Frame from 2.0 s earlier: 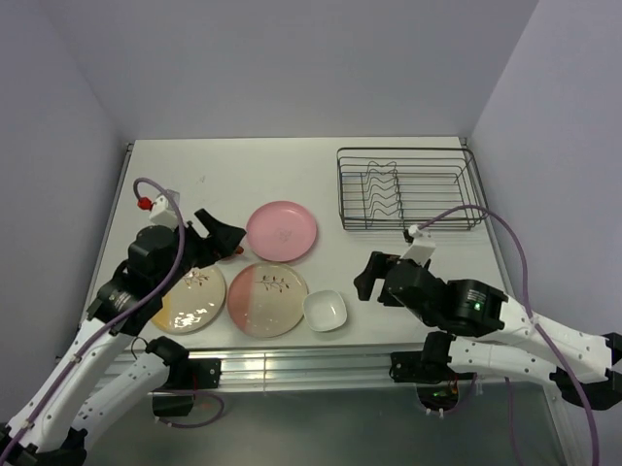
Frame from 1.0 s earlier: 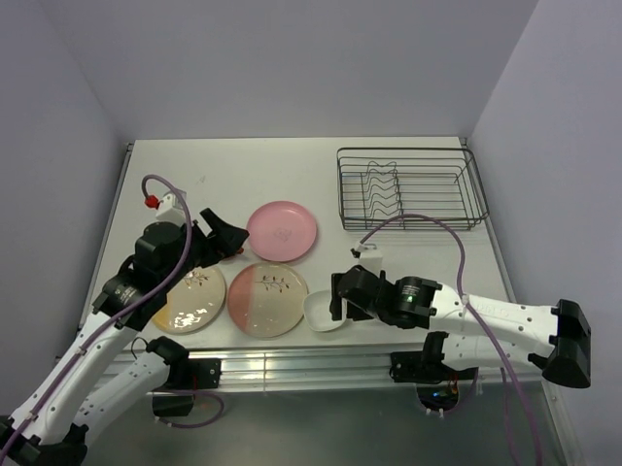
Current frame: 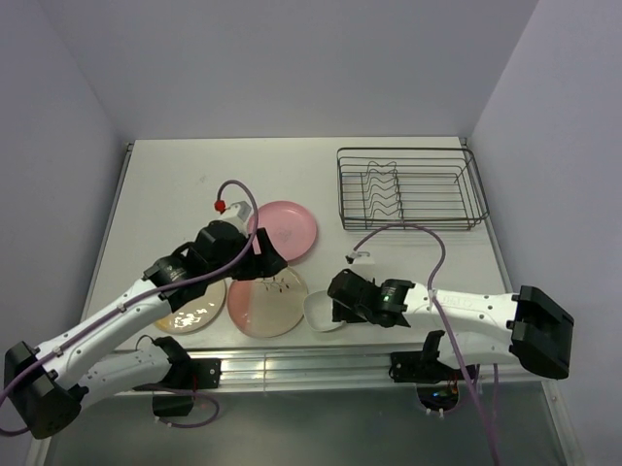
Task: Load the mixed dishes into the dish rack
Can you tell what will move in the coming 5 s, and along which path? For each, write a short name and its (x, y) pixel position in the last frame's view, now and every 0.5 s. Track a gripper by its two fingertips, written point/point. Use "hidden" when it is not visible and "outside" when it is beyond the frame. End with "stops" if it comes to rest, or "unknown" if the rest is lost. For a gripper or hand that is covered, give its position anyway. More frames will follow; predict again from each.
green bowl with white interior: (325, 311) (325, 311) (326, 310) (329, 308) (332, 307) (358, 279) (344, 263) (341, 268) (339, 273) (337, 279) (331, 291)
robot's left gripper: (261, 265)/(285, 263) (280, 286)/(300, 287) (295, 296)/(308, 297) (304, 299)/(308, 299) (311, 300)/(311, 300) (342, 270)/(342, 270) (326, 254)/(326, 254) (324, 258)/(324, 258) (321, 267)/(321, 267) (320, 271)/(320, 271) (314, 284)/(314, 284)
robot's right gripper: (334, 312)/(354, 311) (342, 294)/(370, 296) (359, 292)/(387, 295) (358, 294)/(386, 296) (358, 293)/(386, 296) (362, 286)/(390, 289) (354, 269)/(381, 263) (344, 291)/(364, 277) (337, 300)/(353, 284) (327, 309)/(339, 294) (323, 325)/(330, 314)

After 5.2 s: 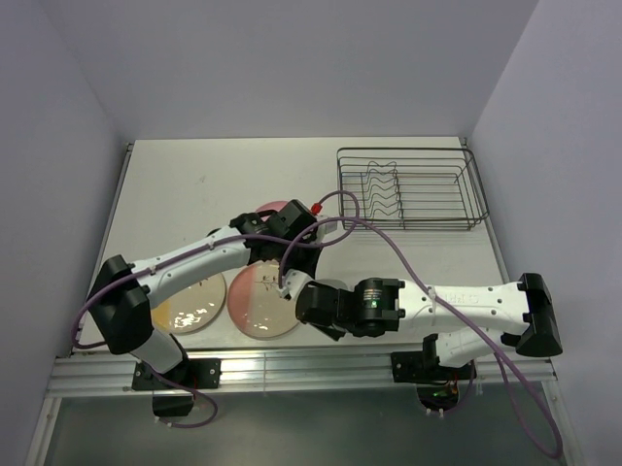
green bowl with white interior: (328, 297) (326, 302) (351, 264) (375, 226) (392, 188) (407, 156) (418, 155) (426, 159) (421, 164) (418, 166) (414, 169)
robot's left gripper: (313, 287)/(313, 287) (317, 285)/(317, 285) (287, 244)/(317, 251) (281, 220)/(312, 222) (306, 210)/(329, 215) (340, 183)/(354, 185) (347, 189)/(347, 189) (348, 184)/(348, 184) (342, 185)/(342, 185) stops
robot's right gripper: (324, 325)/(328, 317) (316, 323)/(316, 323) (324, 317)/(324, 317) (362, 220)/(362, 220) (397, 163)/(397, 163) (405, 149)/(405, 149) (414, 146)/(414, 146) (423, 149)/(423, 149) (415, 154)/(415, 154) stops

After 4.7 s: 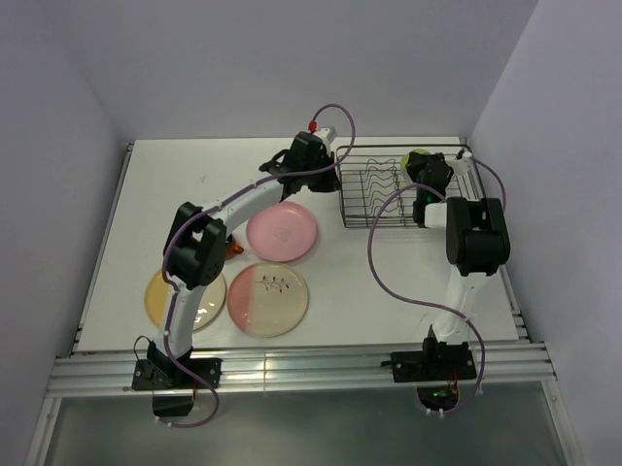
green bowl with white interior: (417, 165) (411, 172) (407, 176) (406, 178) (405, 179) (405, 179) hidden (410, 197) hidden hidden (428, 203)
black wire dish rack: (411, 185) (409, 186) (405, 188) (404, 190) (403, 190) (403, 190) (401, 191) stops
robot's left gripper: (340, 187)/(340, 187) (341, 186)/(346, 186) (339, 188)/(340, 188) (343, 189)/(343, 189) (358, 164)/(360, 164) (367, 180)/(370, 180) (367, 181)/(371, 181) (364, 186)/(368, 186) (363, 188)/(367, 188) (358, 198)/(358, 198) (357, 201)/(357, 201)
robot's right gripper: (413, 154)/(413, 154) (407, 159)/(407, 159) (406, 162)/(406, 162) (407, 166)/(407, 166) (407, 168)/(407, 168) (406, 169)/(406, 171) (398, 171)/(400, 182) (395, 200)/(398, 210) (392, 196)/(396, 205) (404, 198)/(405, 199) (416, 196)/(416, 196)

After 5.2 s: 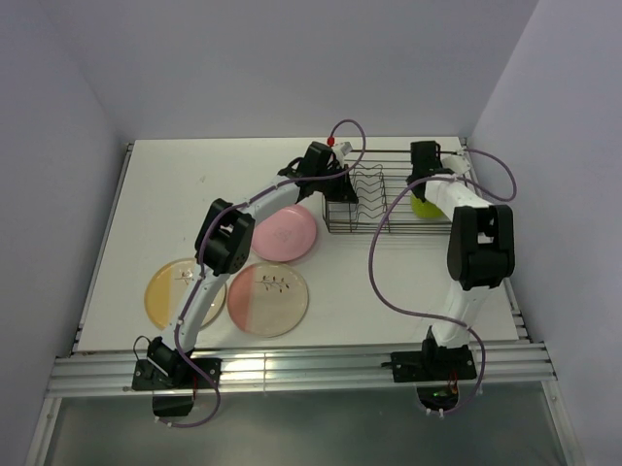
robot's left gripper: (357, 201)/(357, 201) (357, 201)/(357, 201) (357, 201)/(357, 201) (356, 201)/(356, 201) (356, 201)/(356, 201) (356, 201)/(356, 201) (356, 201)/(356, 201) (352, 181)/(366, 182) (300, 167)/(322, 168) (211, 234)/(233, 227) (202, 239)/(222, 231)
robot's right gripper: (421, 190)/(421, 190) (426, 184)/(426, 184) (425, 191)/(425, 191) (425, 195)/(425, 195) (437, 185)/(437, 186) (441, 183)/(441, 183) (442, 193)/(442, 194) (437, 172)/(445, 179) (386, 176)/(399, 183) (359, 202)/(371, 206) (350, 223)/(361, 226)

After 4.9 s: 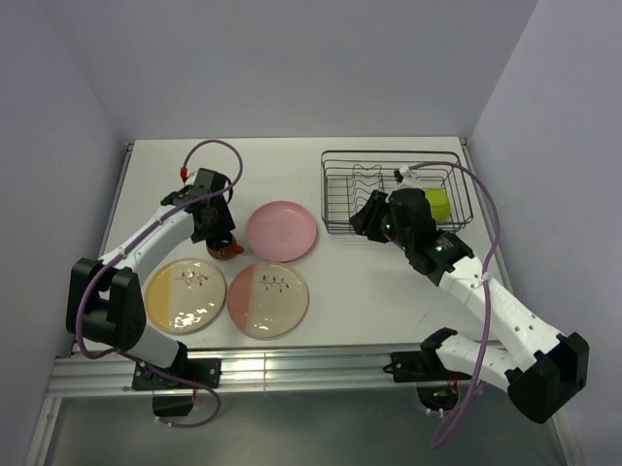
orange mug with black interior: (223, 245) (223, 245) (223, 245) (224, 227) (250, 221) (269, 222) (272, 223) stops
robot's left gripper: (204, 237)/(225, 230) (198, 242)/(213, 236) (202, 246)/(208, 244) (207, 240)/(207, 240) (229, 208)/(229, 208) (260, 215)/(260, 215) (261, 215)/(261, 215) (260, 214)/(260, 214) (260, 217)/(260, 217) (263, 217)/(264, 218) (251, 210)/(276, 218)
robot's right gripper: (351, 219)/(363, 222) (346, 227)/(357, 229) (343, 226)/(355, 228) (337, 230)/(347, 232) (304, 233)/(306, 240) (287, 237)/(286, 246) (281, 243)/(280, 253) (279, 247)/(277, 256) (276, 246)/(274, 254) stops

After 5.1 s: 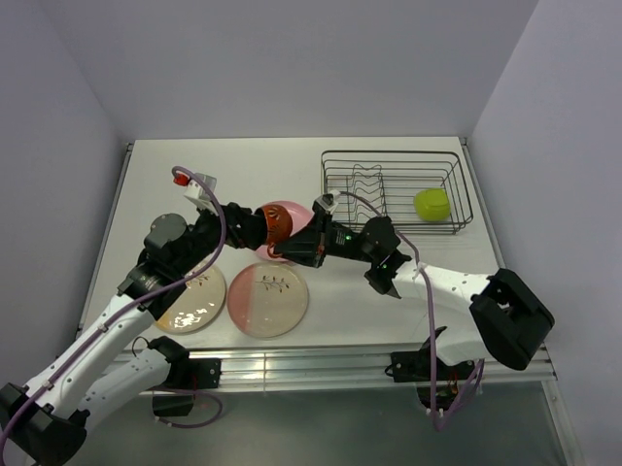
orange mug with black interior: (274, 225) (320, 193) (368, 159) (403, 143) (406, 162) (406, 171) (405, 178) (409, 182) (409, 184) hidden hidden
robot's left gripper: (251, 210)/(276, 218) (245, 209)/(272, 216) (244, 212)/(272, 212) (244, 203)/(274, 195) (227, 216)/(252, 202) (241, 218)/(264, 205) (244, 224)/(267, 211) (245, 224)/(268, 212) (243, 224)/(266, 212) (238, 230)/(258, 221) (235, 236)/(255, 227)
robot's right gripper: (274, 247)/(274, 249) (303, 219)/(303, 222) (362, 182)/(364, 185) (398, 160)/(401, 161) (405, 175)/(409, 176) (406, 180)/(410, 180) (405, 185)/(408, 186) (409, 191)/(412, 191) (402, 194)/(416, 196) (393, 184)/(409, 186) (379, 188)/(397, 190)

